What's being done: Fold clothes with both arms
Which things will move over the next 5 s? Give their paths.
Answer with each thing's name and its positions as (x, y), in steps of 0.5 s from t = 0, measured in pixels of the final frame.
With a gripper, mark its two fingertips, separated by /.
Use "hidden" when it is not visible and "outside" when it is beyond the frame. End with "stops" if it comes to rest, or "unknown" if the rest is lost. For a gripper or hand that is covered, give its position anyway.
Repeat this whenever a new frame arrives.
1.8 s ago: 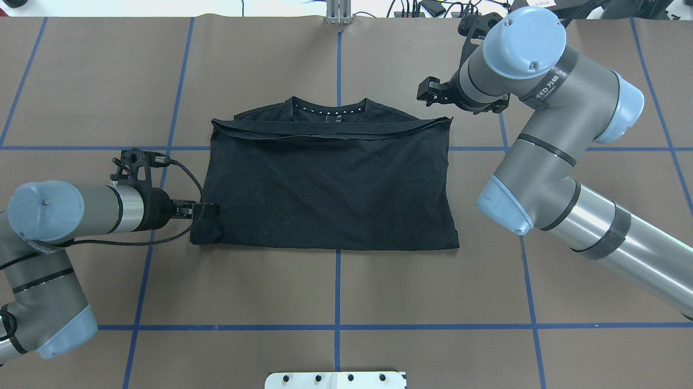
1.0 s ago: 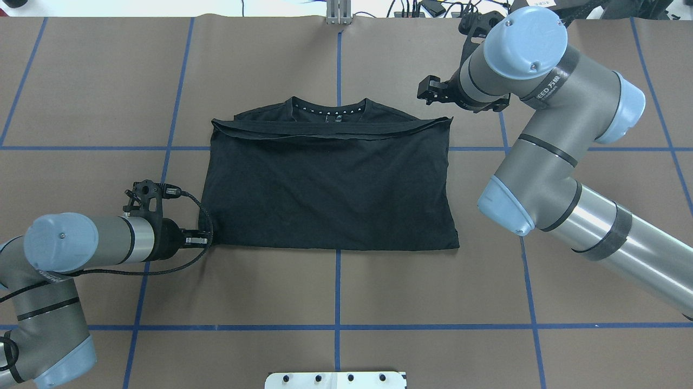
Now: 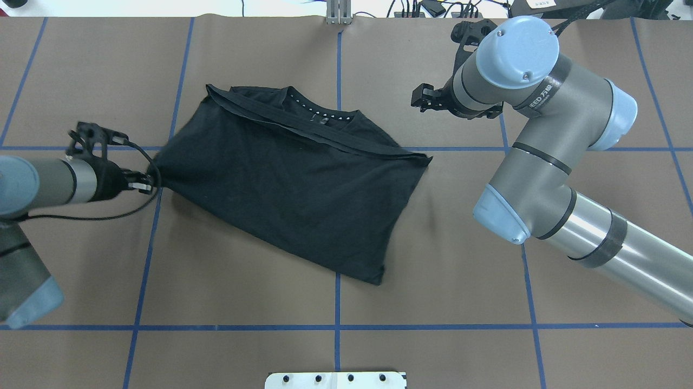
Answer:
black t-shirt: (299, 176) (266, 160) (235, 145) stops
robot's left gripper: (156, 177)/(157, 177) (140, 102)/(141, 103) (137, 59)/(139, 60) (99, 31)/(129, 47) (90, 30)/(125, 48) (86, 37)/(121, 53) stops
robot's right gripper: (423, 108)/(467, 115) (419, 113)/(462, 119) (414, 119)/(457, 124) (396, 130)/(439, 136) (332, 135)/(371, 146) (308, 157)/(343, 170) (307, 171)/(338, 182) (314, 176)/(338, 185) (316, 176)/(336, 184) (320, 178)/(331, 182) (323, 180)/(325, 181)

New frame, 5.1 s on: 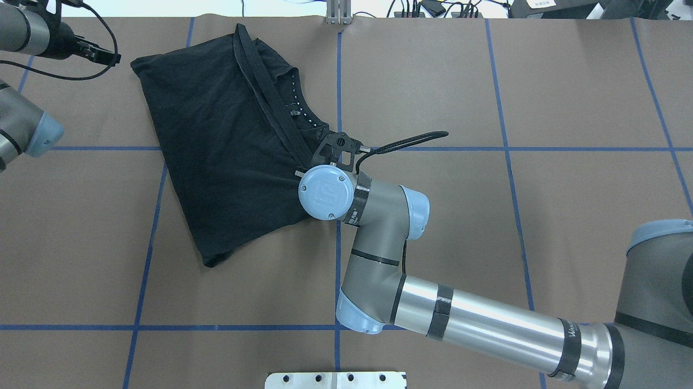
black t-shirt: (235, 145) (237, 154) (255, 187) (262, 201) stops
robot's right gripper: (322, 180)/(324, 181) (313, 192)/(315, 192) (320, 251)/(323, 252) (321, 264)/(325, 265) (320, 236)/(356, 240) (321, 183)/(365, 184) (308, 152)/(348, 152) (295, 155)/(331, 153) (286, 158)/(314, 156) (281, 163)/(306, 162) (291, 163)/(291, 163)

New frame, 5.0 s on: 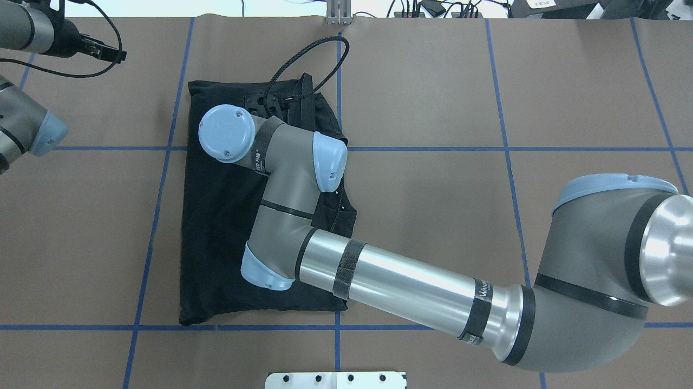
robot's right gripper: (291, 163)/(291, 163) (289, 164)/(298, 163) (292, 165)/(301, 165) (294, 164)/(294, 164) (309, 164)/(310, 164) (333, 174)/(338, 173) (316, 157)/(351, 156) (290, 192)/(330, 190) (296, 223)/(333, 220) (312, 222)/(348, 216) (330, 220)/(365, 211)

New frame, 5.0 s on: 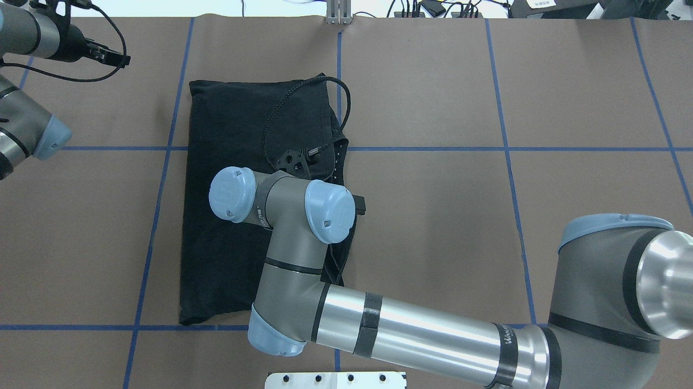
robot's left gripper: (93, 44)/(128, 60) (94, 44)/(128, 59) (110, 45)/(144, 54) (169, 104)/(201, 99) (187, 183)/(217, 174) (192, 254)/(221, 242) (193, 281)/(223, 267) (177, 290)/(208, 276) (174, 312)/(207, 300) (178, 315)/(211, 304) (183, 313)/(211, 304)
robot's right gripper: (329, 220)/(364, 211) (357, 222)/(393, 212) (333, 208)/(378, 203) (321, 212)/(368, 223) (316, 221)/(362, 235) (332, 223)/(376, 236) (344, 214)/(387, 227) stops

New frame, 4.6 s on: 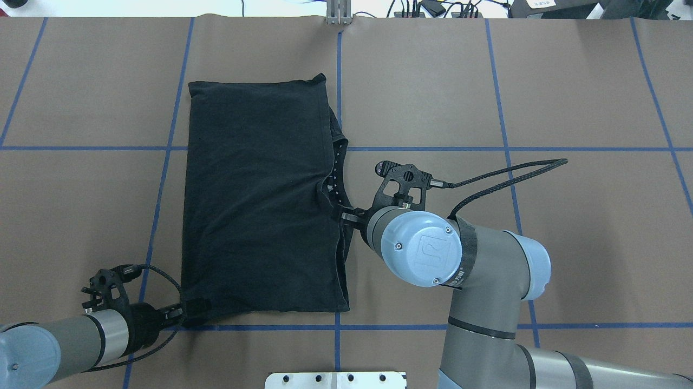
black t-shirt: (262, 201) (262, 201) (262, 201) (262, 201) (262, 201) (262, 201) (262, 201) (263, 201) (271, 205) (297, 221) (305, 220)
robot's left gripper: (180, 314)/(211, 304) (184, 313)/(211, 304) (200, 309)/(203, 307) (202, 308)/(203, 308) (203, 308)/(204, 307) (203, 308)/(204, 307) (204, 308)/(205, 307) (205, 307)/(206, 307) (215, 307)/(216, 306) (225, 313)/(226, 312) (248, 289)/(249, 288)
robot's right gripper: (347, 214)/(390, 226) (347, 215)/(389, 227) (348, 220)/(390, 232) (343, 232)/(383, 242) (330, 232)/(361, 240) (328, 237)/(353, 244) (330, 241)/(349, 246) (337, 242)/(339, 242) (355, 242)/(356, 242) (375, 255)/(377, 256) (376, 234)/(378, 234)

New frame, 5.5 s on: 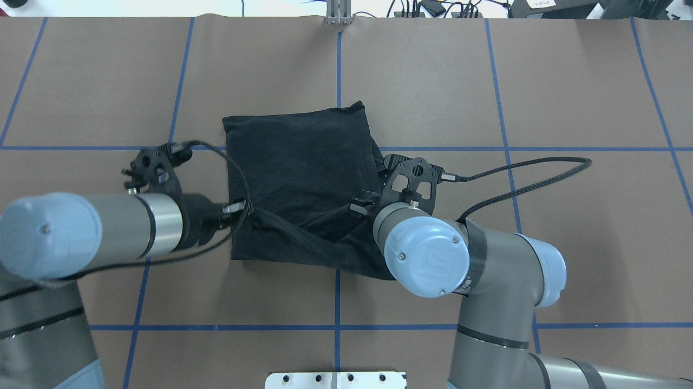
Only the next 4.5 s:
black t-shirt: (306, 190) (304, 174) (302, 164) (302, 162) stops
robot's left gripper: (252, 208)/(254, 208) (238, 137)/(239, 137) (242, 106)/(243, 106) (233, 107)/(234, 107) (233, 110)/(234, 110) (232, 108)/(233, 108) (210, 85)/(239, 83) (185, 76)/(223, 79) (177, 82)/(215, 86) (174, 85)/(212, 88)
robot's right gripper: (375, 204)/(377, 204) (366, 167)/(368, 168) (359, 143)/(361, 143) (355, 131)/(357, 132) (353, 128)/(354, 129) (350, 125)/(357, 128) (315, 99)/(349, 111) (275, 133)/(315, 146) (304, 146)/(316, 150) (334, 116)/(334, 116)

